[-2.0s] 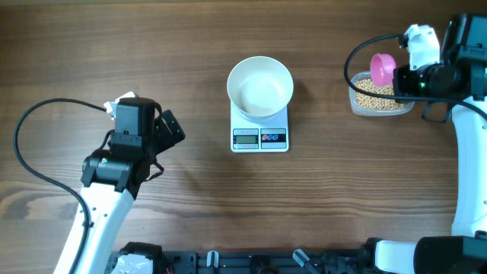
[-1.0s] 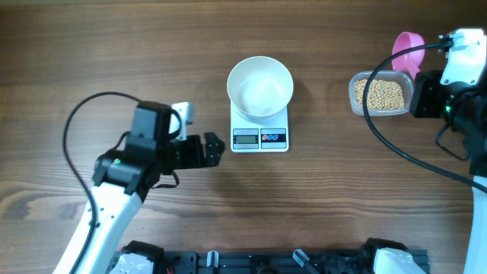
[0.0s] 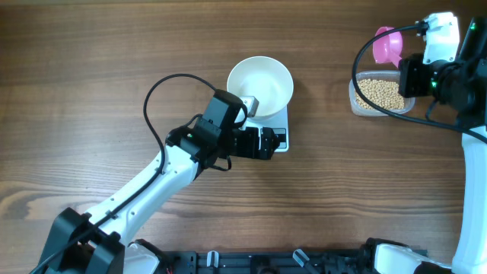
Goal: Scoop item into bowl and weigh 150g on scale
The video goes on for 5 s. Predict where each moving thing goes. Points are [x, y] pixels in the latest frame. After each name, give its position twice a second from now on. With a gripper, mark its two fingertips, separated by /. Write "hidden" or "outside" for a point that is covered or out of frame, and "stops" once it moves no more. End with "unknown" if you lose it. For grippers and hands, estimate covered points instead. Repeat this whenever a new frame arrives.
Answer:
pink measuring scoop: [389, 48] [384, 64] [387, 66] [389, 62] [392, 63] stops
robot's left gripper: [247, 139]/[279, 143] [268, 144]/[268, 144] [269, 135]/[269, 135] [268, 130]/[268, 130] [266, 136]/[266, 136] stops
robot's right gripper: [401, 64]/[402, 64] [396, 78]/[396, 78] [398, 80]/[399, 80] stops

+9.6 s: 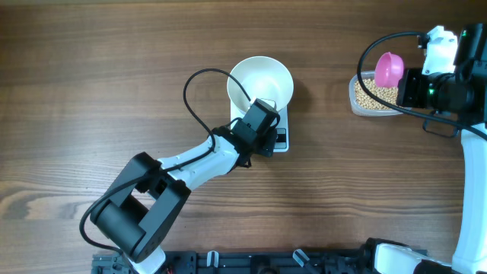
pink measuring scoop: [390, 71] [390, 71] [390, 72] [390, 70] [394, 47] [386, 35] [379, 54] [381, 63] stops
robot's left gripper: [266, 137]/[266, 137] [266, 137]/[266, 137] [265, 133]/[265, 133] [204, 87]/[231, 89] [146, 92]/[184, 83] [172, 89]/[176, 87] [221, 112]/[221, 112] [272, 133]/[272, 133] [268, 135]/[268, 135] stops
robot's right gripper: [401, 84]/[401, 84] [401, 84]/[401, 84] [401, 84]/[401, 84] [401, 84]/[401, 84] [407, 61]/[408, 61] [402, 36]/[403, 36] [392, 76]/[392, 76] [392, 78]/[392, 78] [397, 79]/[397, 79] stops

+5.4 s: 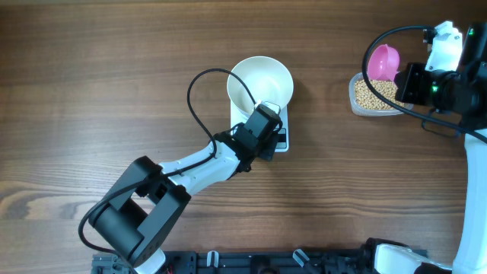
pink measuring scoop: [384, 65] [384, 65] [384, 65] [384, 65] [384, 65] [384, 69] [382, 73] [382, 69] [392, 52] [409, 40] [415, 51]
robot's left gripper: [266, 136]/[266, 136] [266, 136]/[266, 136] [267, 135]/[267, 135] [267, 135]/[267, 135] [265, 137]/[265, 137] [264, 138]/[264, 138] [239, 105]/[263, 115] [129, 109]/[175, 100] [83, 150]/[124, 131] [86, 150]/[126, 131] [104, 144]/[143, 127]
robot's right gripper: [397, 78]/[398, 78] [397, 78]/[398, 78] [397, 78]/[398, 78] [397, 79]/[397, 79] [397, 79]/[397, 79] [397, 79]/[397, 79] [396, 85]/[396, 85] [394, 83]/[394, 83] [426, 57]/[426, 57] [424, 48]/[425, 49] [417, 83]/[418, 83]

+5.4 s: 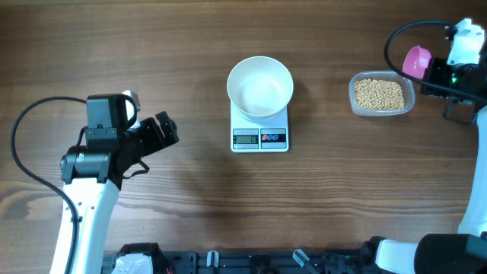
pink measuring scoop: [418, 65] [407, 72] [397, 88] [398, 89] [398, 90] [398, 91] [394, 91] [391, 92] [387, 93] [383, 94] [380, 94]
robot's right gripper: [428, 75]/[428, 75] [417, 84]/[417, 84] [409, 94]/[410, 94] [406, 101]/[406, 101] [406, 101]/[406, 101] [405, 93]/[406, 93] [400, 97]/[400, 97] [389, 102]/[390, 102] [385, 104]/[385, 104] [380, 105]/[380, 105] [379, 107]/[379, 107]

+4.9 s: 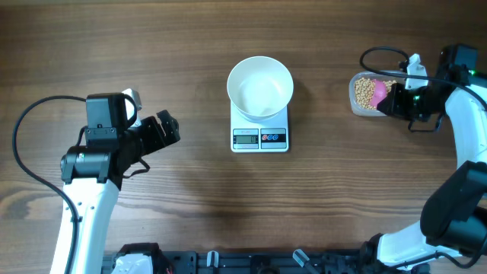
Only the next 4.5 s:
pink measuring scoop: [380, 94] [380, 94] [380, 95] [380, 95] [381, 96] [381, 95] [383, 94] [387, 93] [394, 91] [391, 86]
robot's right gripper: [379, 107]/[379, 107] [380, 108]/[380, 108] [382, 109]/[382, 109] [383, 110]/[383, 110] [384, 112]/[384, 112] [389, 112]/[390, 112] [396, 110]/[396, 111] [400, 109]/[400, 109] [409, 110]/[409, 110] [406, 107]/[406, 107]

